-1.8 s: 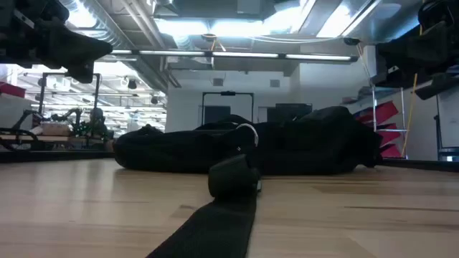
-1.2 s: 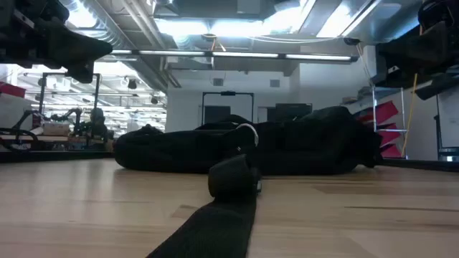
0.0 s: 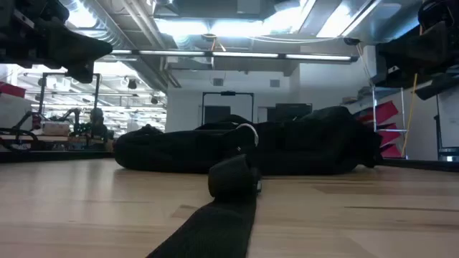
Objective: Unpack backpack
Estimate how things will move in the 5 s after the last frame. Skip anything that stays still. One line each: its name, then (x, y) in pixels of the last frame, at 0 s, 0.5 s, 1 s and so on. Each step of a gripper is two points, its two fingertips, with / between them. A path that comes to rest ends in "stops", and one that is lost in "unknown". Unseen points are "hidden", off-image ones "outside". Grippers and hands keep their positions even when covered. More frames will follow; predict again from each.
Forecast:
left gripper: (113, 47)/(111, 50) (113, 47)/(111, 50) (113, 47)/(111, 50) (113, 47)/(111, 50) (113, 47)/(111, 50) (113, 47)/(111, 50) (113, 47)/(111, 50) (113, 47)/(111, 50) (113, 47)/(112, 51) (114, 48)/(113, 52) (120, 68)/(118, 77)

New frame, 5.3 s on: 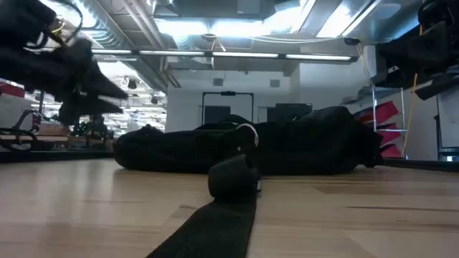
left gripper: (128, 97)/(123, 111) (135, 120)/(123, 128) (151, 130)/(132, 140) (146, 140)/(131, 150) (143, 146)/(135, 150) (141, 148)/(137, 150) (142, 146)/(136, 150) (147, 133)/(140, 139) (150, 105)/(148, 113) (133, 79)/(138, 88) (118, 55)/(128, 70)

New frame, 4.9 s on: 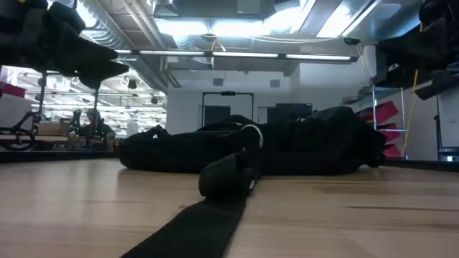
right gripper: (377, 42)/(378, 47) (379, 28)/(379, 33) (375, 26)/(374, 31) (370, 26)/(367, 32) (358, 14)/(349, 27) (326, 7)/(323, 20) (265, 16)/(269, 25) (206, 45)/(212, 52) (164, 104)/(171, 107) (156, 125)/(164, 127) (155, 136)/(164, 136)

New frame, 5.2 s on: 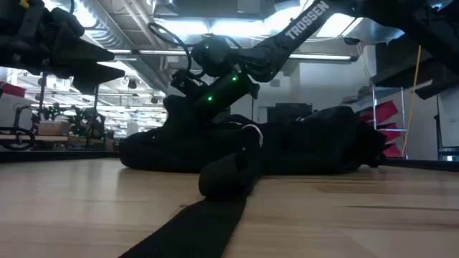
black backpack: (252, 146) (252, 146) (252, 146) (255, 145) (260, 137) (253, 123) (237, 106) (218, 86) (203, 69) (195, 62) (203, 73)
right gripper: (155, 140)/(164, 140) (158, 142)/(164, 142) (160, 142)/(163, 142) (161, 125)/(164, 125) (169, 85)/(172, 85) (176, 44)/(179, 44) outside outside outside outside outside

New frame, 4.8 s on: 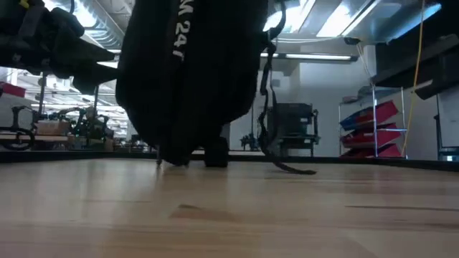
black backpack: (191, 63) (221, 89) (245, 111) (265, 118) (285, 125) (285, 130) (259, 130) stops
right gripper: outside outside (295, 18)/(299, 18) (336, 47)/(341, 47) (389, 85)/(394, 85) (399, 107)/(404, 107) (372, 115)/(382, 125) (316, 42)/(322, 23) (229, 54)/(239, 61) (221, 73)/(229, 78) (231, 95)/(240, 96)

